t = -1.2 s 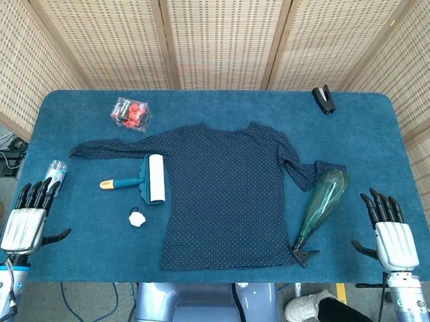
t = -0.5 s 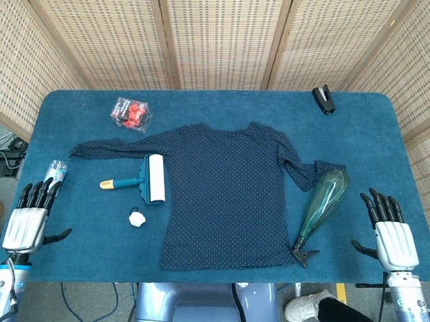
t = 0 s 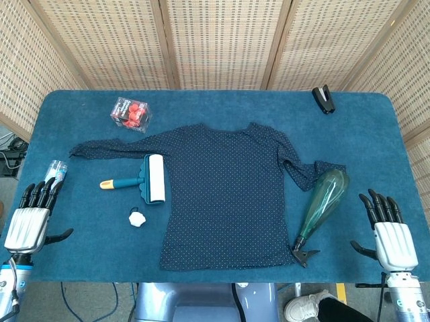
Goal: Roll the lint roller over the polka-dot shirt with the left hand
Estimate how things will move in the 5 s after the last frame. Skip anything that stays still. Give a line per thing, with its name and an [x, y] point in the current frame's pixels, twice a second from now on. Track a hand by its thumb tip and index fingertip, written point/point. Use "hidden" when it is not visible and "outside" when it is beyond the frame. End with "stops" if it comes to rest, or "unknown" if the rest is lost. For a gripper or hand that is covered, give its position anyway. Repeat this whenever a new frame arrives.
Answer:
teal lint roller with white roll: [143, 180] [143, 180] [143, 180] [143, 180] [143, 181] [144, 180] [150, 175] [164, 174] [184, 178] [207, 183] [209, 184]
left robot hand: [73, 229]/[63, 181] [87, 208]/[81, 169] [106, 192]/[104, 172] [116, 191]/[117, 174] [122, 191]/[122, 178] [125, 190]/[123, 179] [128, 183]/[126, 172] [141, 180]/[140, 170] [162, 183]/[162, 173] [185, 187]/[186, 178] [188, 188]/[190, 178]
right robot hand: [351, 241]/[359, 195] [353, 240]/[363, 193] [355, 239]/[365, 192] [356, 238]/[366, 191] [356, 238]/[366, 191] [355, 237]/[366, 191] [358, 237]/[370, 190] [363, 235]/[376, 189] stops

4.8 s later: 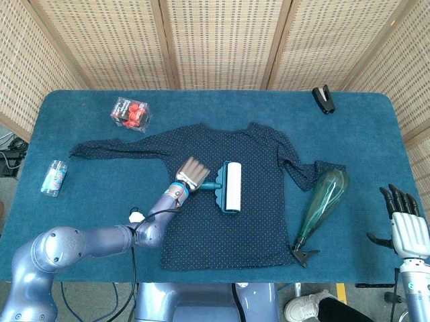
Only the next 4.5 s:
teal lint roller with white roll: [220, 187] [191, 181] [171, 178] [193, 180] [213, 184] [198, 183] [166, 179] [150, 178] stops
left robot hand: [200, 190]/[201, 180] [171, 184]/[173, 174] [148, 183]/[150, 173] [172, 185]/[174, 176] [193, 189]/[195, 179] [178, 188]/[180, 178] [144, 184]/[146, 174] [128, 184]/[132, 167] [122, 188]/[131, 149] [95, 207]/[92, 163]
right robot hand: [368, 233]/[380, 188] [361, 235]/[372, 190] [357, 237]/[365, 191] [359, 236]/[369, 191] [359, 237]/[369, 191] [357, 238]/[365, 192] [350, 241]/[357, 195] [348, 242]/[354, 195] [350, 240]/[358, 193] [357, 235]/[368, 189]

